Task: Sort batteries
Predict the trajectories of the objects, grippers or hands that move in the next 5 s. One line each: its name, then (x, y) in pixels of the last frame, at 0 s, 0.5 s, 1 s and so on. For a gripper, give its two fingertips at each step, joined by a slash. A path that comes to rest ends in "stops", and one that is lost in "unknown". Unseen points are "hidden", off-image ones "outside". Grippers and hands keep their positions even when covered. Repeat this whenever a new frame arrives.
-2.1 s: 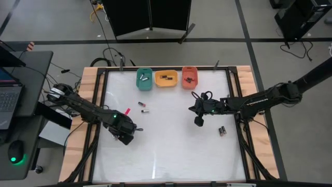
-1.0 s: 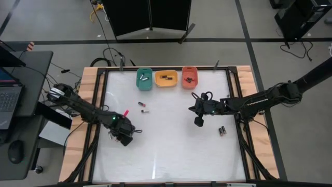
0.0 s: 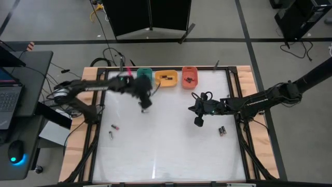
silver battery: hidden hidden hidden hidden hidden hidden hidden (201, 104) (196, 104) (185, 103) (186, 103)
robot's left gripper: (148, 95)/(149, 97) (165, 80)/(166, 81) (165, 82)/(165, 83) (166, 80)/(167, 83) (167, 78)/(167, 80) (156, 88)/(156, 89) (153, 94)/(153, 95) (153, 94)/(153, 96) (154, 94)/(154, 95) (162, 97)/(162, 99) (182, 98)/(181, 105)
robot's right gripper: (188, 109)/(189, 109) (188, 109)/(188, 108) (188, 109)/(188, 108) (188, 109)/(188, 108) (191, 110)/(191, 110) (199, 108)/(199, 107) (202, 107)/(205, 104) (202, 106)/(204, 104) (196, 106)/(197, 105) (186, 104)/(186, 102) (187, 105)/(187, 103)

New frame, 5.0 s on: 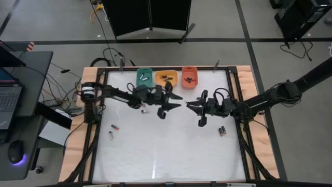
robot's left gripper: (182, 98)/(181, 105) (188, 100)/(186, 106) (189, 103)/(188, 106) (187, 101)/(186, 103) (179, 95)/(178, 97) (155, 81)/(155, 82) (145, 78)/(145, 79) stops
robot's right gripper: (187, 105)/(187, 103) (187, 105)/(187, 103) (187, 105)/(187, 103) (186, 104)/(187, 101) (183, 103)/(185, 98) (188, 93)/(188, 93) stops

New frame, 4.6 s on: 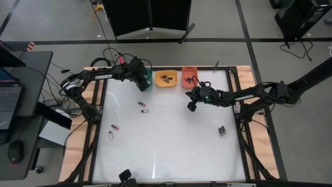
robot's left gripper: (144, 78)/(146, 81) (144, 78)/(146, 81) (147, 78)/(149, 81) (151, 77)/(153, 81) (156, 81)/(158, 85) (166, 101)/(166, 104) (162, 113)/(162, 113) stops
robot's right gripper: (185, 94)/(186, 93) (185, 94)/(186, 93) (185, 94)/(186, 93) (185, 94)/(186, 93) (185, 94)/(186, 93) (185, 94)/(186, 93) (182, 88)/(182, 88) (181, 99)/(181, 98) (203, 122)/(203, 122) (215, 133)/(218, 131) (220, 133)/(223, 131)

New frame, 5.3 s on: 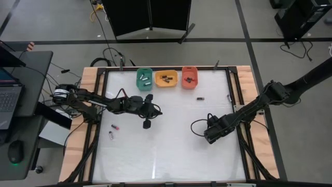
robot's right gripper: (216, 135)/(220, 133) (209, 133)/(210, 131) (181, 104)/(182, 102) (167, 81)/(168, 79) (169, 81)/(169, 79) (171, 83)/(171, 81) (178, 91)/(178, 91) (214, 100)/(214, 99) (226, 96)/(226, 96) (230, 95)/(230, 95) (229, 96)/(229, 95)

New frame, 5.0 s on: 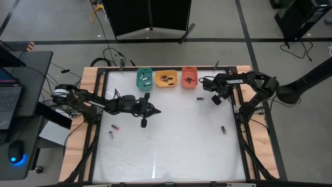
silver battery: (229, 98) (228, 99) (226, 99) (227, 100) (227, 101) (228, 102) hidden hidden hidden (217, 117) (218, 124)
robot's right gripper: (229, 96)/(229, 95) (227, 97)/(227, 97) (224, 98)/(226, 96) (222, 99)/(225, 98) (223, 99)/(224, 98) (224, 103)/(226, 99) (223, 103)/(224, 100) (224, 103)/(225, 100) (227, 103)/(228, 101) (217, 101)/(217, 101) (215, 108)/(215, 107)

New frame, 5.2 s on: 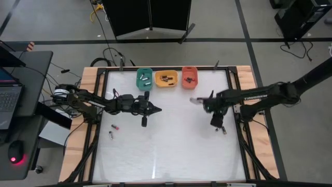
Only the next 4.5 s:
silver battery: (218, 129) hidden hidden hidden (172, 110) (170, 109) (170, 109) (170, 109) (170, 109) (172, 105)
robot's left gripper: (162, 110)/(162, 110) (162, 110)/(162, 110) (162, 110)/(162, 110) (162, 107)/(162, 108) (163, 108)/(163, 109) (165, 108)/(165, 114) (168, 107)/(168, 113) (173, 109)/(172, 115) (173, 110)/(172, 112) (174, 105)/(174, 107)
robot's right gripper: (216, 119)/(217, 116) (218, 130)/(217, 125) (215, 129)/(215, 127) (184, 122)/(184, 120) (170, 111)/(170, 109) (169, 109)/(169, 107) (169, 110)/(169, 108) (169, 110)/(169, 108) (169, 110)/(169, 108) (172, 105)/(174, 98)

